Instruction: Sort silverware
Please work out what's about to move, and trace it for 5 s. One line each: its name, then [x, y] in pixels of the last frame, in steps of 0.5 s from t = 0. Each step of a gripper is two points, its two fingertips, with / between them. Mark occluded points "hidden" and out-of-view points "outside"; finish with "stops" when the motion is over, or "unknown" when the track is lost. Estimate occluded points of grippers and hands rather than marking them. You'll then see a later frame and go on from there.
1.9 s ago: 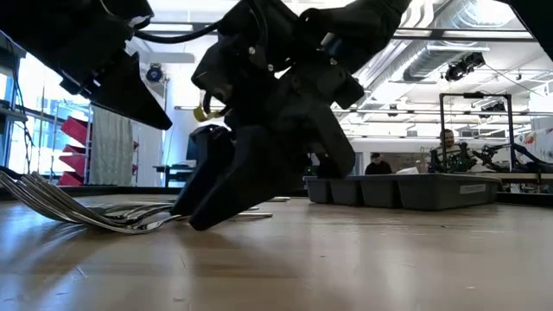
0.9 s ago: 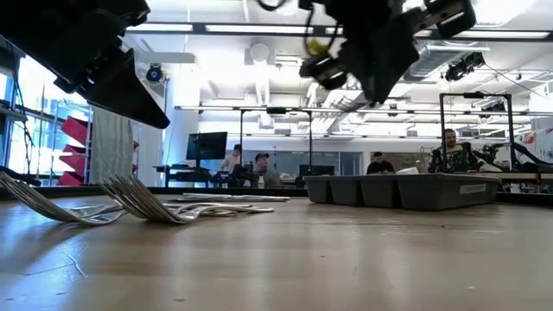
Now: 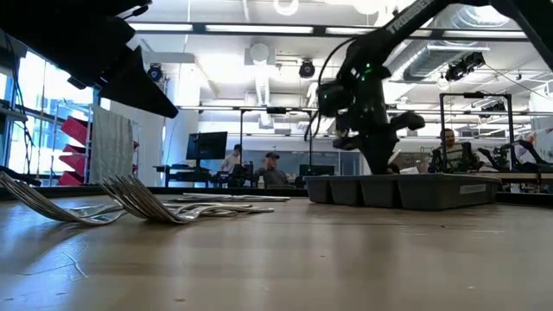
silver fork: [188, 209] [188, 209] [188, 209] [188, 209] [194, 209] [247, 170] [310, 136] [360, 159] [377, 165] hidden hidden
silver fork: [182, 211] [182, 211] [182, 211] [182, 211] [182, 211] [202, 210] [222, 209] stops
silver fork: [175, 211] [175, 211] [175, 211] [175, 211] [175, 211] [193, 211] [211, 211] stops
silver fork: [109, 210] [109, 210] [109, 210] [109, 210] [109, 210] [119, 209] [130, 208] stops
silver fork: [114, 212] [114, 212] [114, 212] [114, 212] [114, 212] [124, 211] [133, 210] stops
silver fork: [100, 208] [100, 208] [100, 208] [100, 208] [100, 208] [112, 208] [124, 207] stops
robot's left gripper: [173, 112]/[177, 113] [172, 116]/[176, 117] [170, 119]/[174, 120] [171, 113]/[174, 115] [171, 112]/[175, 113] [171, 112]/[175, 114] [170, 114]/[173, 115] [169, 114]/[173, 115] [165, 122]/[168, 124] stops
robot's right gripper: [380, 176]/[379, 176] [398, 171]/[388, 173] [324, 136]/[313, 139] [235, 179]/[225, 175] [234, 209]/[219, 204] [234, 215]/[233, 215] [325, 125]/[325, 125] [369, 155]/[369, 155] [387, 158]/[382, 158] [377, 145]/[367, 147] [274, 176]/[259, 172]

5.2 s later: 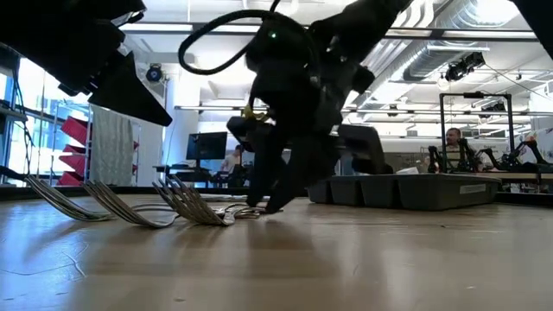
silver fork: [222, 209] [228, 209] [275, 161] [321, 127] [360, 153] [384, 169] hidden hidden hidden hidden hidden
silver fork: [211, 211] [215, 211] [222, 206] [228, 202] [230, 203] stops
silver fork: [164, 214] [166, 214] [153, 213] [144, 213] [145, 213] [145, 213] [145, 213] [145, 213] [141, 214] [137, 214] [132, 215]
silver fork: [130, 208] [130, 208] [126, 208] [123, 208] [123, 208] [123, 208] [123, 208] [123, 208] [117, 208] [110, 208] [104, 208]
silver fork: [133, 210] [133, 210] [129, 210] [126, 210] [126, 210] [126, 210] [126, 210] [126, 210] [121, 210] [114, 210] [107, 210]
silver fork: [124, 207] [124, 207] [122, 207] [119, 207] [119, 207] [119, 207] [119, 207] [119, 207] [114, 207] [108, 207] [102, 207]
robot's right gripper: [265, 208]/[251, 203] [260, 214]/[247, 209] [277, 210]/[275, 210] [352, 132]/[352, 132] [381, 155]/[381, 155] [399, 170]/[391, 171] [355, 136]/[345, 140] [269, 188]/[258, 186] [252, 216]/[240, 214] [282, 202]/[270, 202] [261, 218]/[250, 216]

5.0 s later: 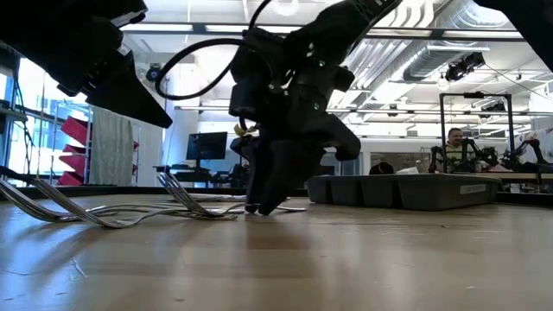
silver fork: [230, 207] [284, 160] [351, 144] [383, 164] [389, 171] hidden hidden hidden hidden hidden hidden
silver fork: [132, 215] [77, 207] [66, 207] [66, 207] [66, 207] [66, 207] [67, 207] [70, 207] [74, 207] [86, 208] [100, 208]
silver fork: [104, 208] [94, 209] [88, 209] [88, 209] [88, 209] [88, 209] [89, 209] [90, 208] [91, 207] [104, 208] [120, 210]
silver fork: [107, 210] [98, 210] [93, 210] [93, 210] [93, 210] [93, 210] [94, 210] [95, 209] [97, 208] [110, 209] [127, 211]
silver fork: [102, 207] [114, 207] [123, 206] [123, 206] [123, 206] [123, 206] [122, 206] [122, 206] [121, 206] [128, 206] [137, 206]
robot's left gripper: [168, 122]/[171, 123] [168, 123]/[171, 124] [167, 124]/[170, 125] [168, 123]/[171, 124] [169, 122]/[172, 123] [168, 123]/[172, 123] [163, 101]/[165, 100] [157, 75]/[160, 74] stops
robot's right gripper: [261, 218]/[250, 216] [305, 165]/[305, 165] [380, 139]/[379, 139] [399, 169]/[399, 169] [394, 164]/[387, 164] [322, 125]/[315, 128] [195, 105]/[196, 111] [123, 197]/[140, 196] [135, 214]/[138, 213] [163, 177]/[163, 177] [144, 169]/[145, 168]

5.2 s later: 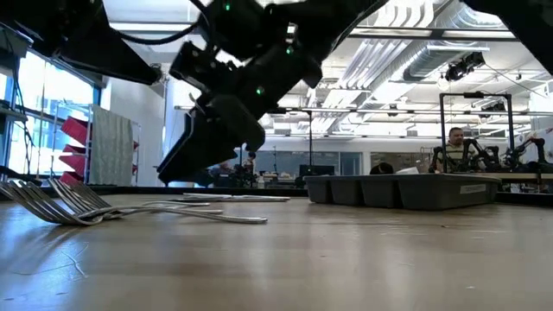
silver fork: [105, 208] [105, 208] [108, 209] [112, 209] [119, 192] [79, 208] [59, 229] [56, 233] [73, 228] [246, 147] hidden
silver fork: [126, 211] [126, 211] [130, 211] [134, 211] [164, 183] [174, 208] [172, 217] [171, 218] [171, 218] [182, 216] [182, 216]
silver fork: [134, 212] [134, 212] [137, 212] [142, 212] [164, 178] [157, 201] [152, 225] [154, 229] [145, 229] [186, 222] [186, 222]
silver fork: [140, 206] [141, 206] [148, 207] [155, 207] [145, 205] stops
robot's right gripper: [160, 176]/[159, 170] [146, 191]/[140, 187] [149, 216]/[153, 213] [154, 224]/[161, 220] [172, 184]/[172, 184] [181, 192]/[181, 191] [166, 185]/[164, 184] [144, 189]/[146, 185] [159, 265]/[161, 262] [270, 145]/[270, 145] [398, 123]/[398, 123]

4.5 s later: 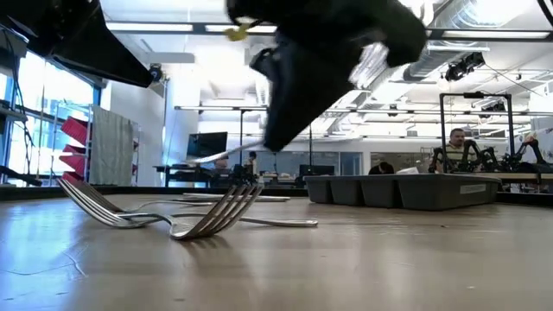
silver fork: [182, 216] [182, 216] [182, 216] [182, 216] [182, 216] [182, 216] [182, 216] [212, 213] [254, 196] [291, 171] [329, 146]
silver fork: [186, 222] [186, 222] [186, 222] [186, 222] [186, 222] [186, 222] [186, 222] [194, 220] [224, 218] [266, 217] [308, 215]
robot's right gripper: [270, 145]/[270, 145] [398, 123]/[398, 123] [391, 165]/[391, 165] [403, 170]/[397, 168] [365, 123]/[355, 118] [279, 113]/[270, 120] [169, 199]/[177, 195] [197, 230]/[198, 228] [323, 174]/[322, 174] [344, 173]/[344, 173] [370, 149]/[370, 149]

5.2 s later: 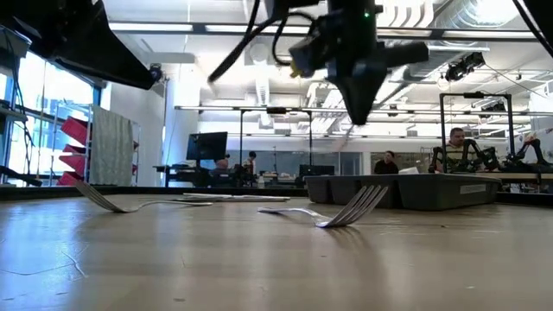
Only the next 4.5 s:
silver fork: [344, 136] [354, 128] [383, 164] hidden hidden hidden hidden hidden hidden hidden
silver fork: [325, 214] [325, 214] [325, 214] [325, 214] [325, 214] [325, 214] [309, 202] [285, 171] [320, 136] [367, 160]
robot's left gripper: [152, 84]/[154, 82] [148, 90]/[149, 86] [141, 81]/[142, 76] [146, 82]/[147, 78] [146, 83]/[147, 79] [150, 81]/[152, 76] [149, 83]/[151, 79] [150, 83]/[151, 80] [147, 87]/[148, 83] [146, 89]/[147, 85]
robot's right gripper: [361, 125]/[361, 125] [369, 119]/[369, 119] [385, 179]/[385, 179] [387, 158]/[375, 157] [343, 123]/[317, 122] [318, 198]/[290, 186] [312, 223]/[292, 215] [284, 167]/[284, 167] [327, 140]/[327, 140] [372, 161]/[372, 161]

